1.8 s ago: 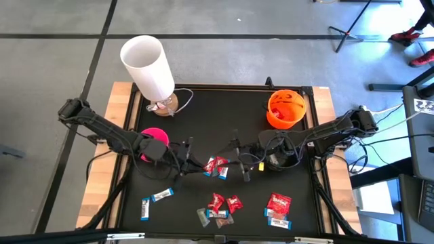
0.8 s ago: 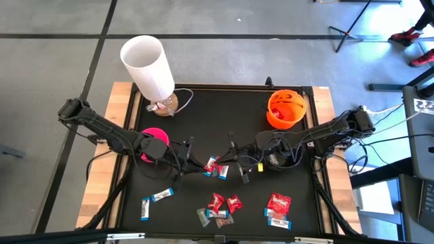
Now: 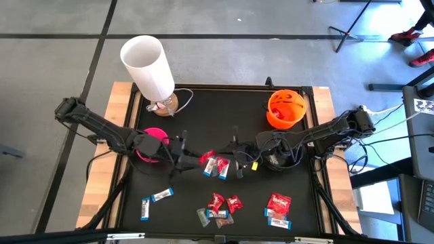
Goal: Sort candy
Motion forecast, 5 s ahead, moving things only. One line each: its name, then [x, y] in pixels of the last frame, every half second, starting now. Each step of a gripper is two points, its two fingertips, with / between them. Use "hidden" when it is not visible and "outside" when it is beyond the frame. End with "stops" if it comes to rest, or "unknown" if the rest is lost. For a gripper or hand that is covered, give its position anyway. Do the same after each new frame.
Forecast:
red candy packet: [207, 157] [234, 120] [267, 97] hidden hidden hidden [281, 113] stops
left gripper: [202, 157]/[200, 167] [182, 143]/[182, 155] [174, 139]/[174, 152] [175, 141]/[175, 153] [176, 141]/[177, 153] [179, 142]/[179, 154] [180, 142]/[181, 154] stops
right gripper: [214, 152]/[214, 154] [240, 119]/[239, 122] [269, 97]/[268, 99] [275, 95]/[274, 100] [265, 103]/[264, 113] [249, 122]/[250, 134] [233, 141]/[235, 152] [222, 151]/[226, 162] [216, 157]/[221, 167] stops

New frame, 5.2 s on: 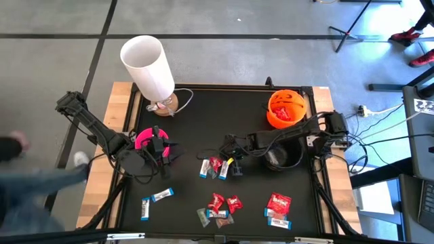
red candy packet: [216, 163] [215, 163] [215, 163] [215, 161] [214, 155] [227, 132] [256, 108] [274, 106] [278, 106] stops
right gripper: [213, 157]/[219, 167] [210, 158]/[218, 167] [213, 161]/[216, 164] [214, 160]/[216, 163] [214, 153]/[216, 156] [229, 134]/[229, 137] [258, 108]/[258, 111] [274, 106]/[275, 108] [277, 105]/[280, 109] [276, 106]/[281, 111] [272, 106]/[277, 114]

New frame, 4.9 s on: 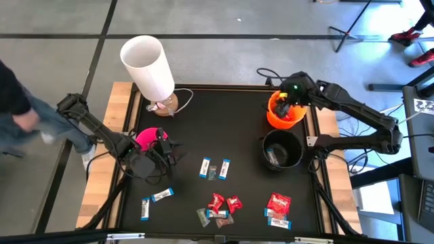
left gripper: [183, 144]/[186, 154] [184, 145]/[187, 154] [185, 146]/[188, 155] [186, 148]/[189, 159] [186, 153]/[187, 165] [186, 161]/[184, 174] [185, 166]/[183, 178] stops
right gripper: [274, 106]/[280, 113] [261, 113]/[264, 124] [246, 142]/[248, 154] [230, 153]/[233, 165] [222, 155]/[226, 167] [219, 162]/[225, 172] [218, 165]/[226, 173] [219, 164]/[227, 171] [220, 166]/[226, 170] [222, 166]/[225, 168] [223, 161]/[226, 164]

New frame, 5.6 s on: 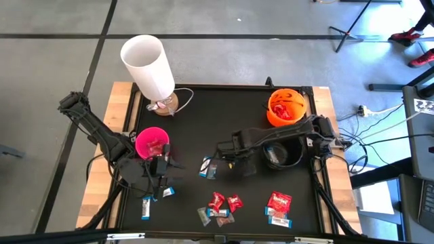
blue and white candy bar: hidden [251, 140] [269, 139] hidden hidden hidden [280, 159] stops
right gripper: [224, 155]/[227, 158] [244, 141]/[245, 144] [267, 138]/[267, 140] [268, 138]/[269, 143] [264, 140]/[266, 147] [259, 141]/[264, 150] [247, 141]/[250, 152] [237, 143]/[238, 155] [231, 144]/[232, 155] [225, 145]/[226, 157] [223, 145]/[223, 157]

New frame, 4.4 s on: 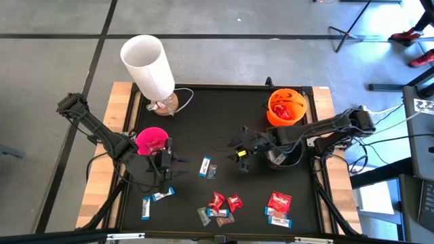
grey translucent candy packet: [212, 171] [212, 171] [212, 171] [212, 171] [212, 171] [212, 170] [213, 169] [208, 166] [185, 157] [163, 148] [156, 146]
left gripper: [190, 161]/[189, 173] [190, 161]/[189, 173] [193, 166]/[191, 178] [203, 171]/[201, 181] [210, 170]/[208, 179] [212, 170]/[210, 177] [213, 170]/[211, 175] [208, 168]/[208, 171] [185, 158]/[185, 162] [161, 147]/[163, 152] [163, 162]/[167, 172]

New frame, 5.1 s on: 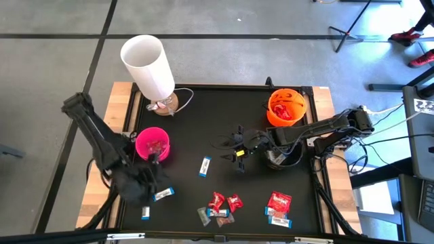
blue and white candy bar: [163, 194] hidden [163, 194] [163, 194] [167, 191] [180, 185] [194, 168] [200, 161] [205, 160] [206, 159] [209, 156]
left gripper: [165, 167]/[169, 178] [169, 187]/[173, 198] [162, 188]/[165, 198] [162, 192]/[163, 195] [166, 190]/[167, 193] [178, 185]/[179, 187] [188, 168]/[190, 171] [194, 163]/[196, 165] [200, 162]/[201, 165] [199, 161]/[202, 168] [188, 163]/[195, 177]
right gripper: [220, 144]/[220, 157] [220, 144]/[220, 157] [220, 144]/[220, 157] [220, 144]/[220, 157] [220, 144]/[220, 157] [218, 146]/[219, 158] [209, 152]/[211, 163] [205, 155]/[208, 166] [205, 157]/[207, 164] [207, 158]/[208, 161] [210, 155]/[211, 158]

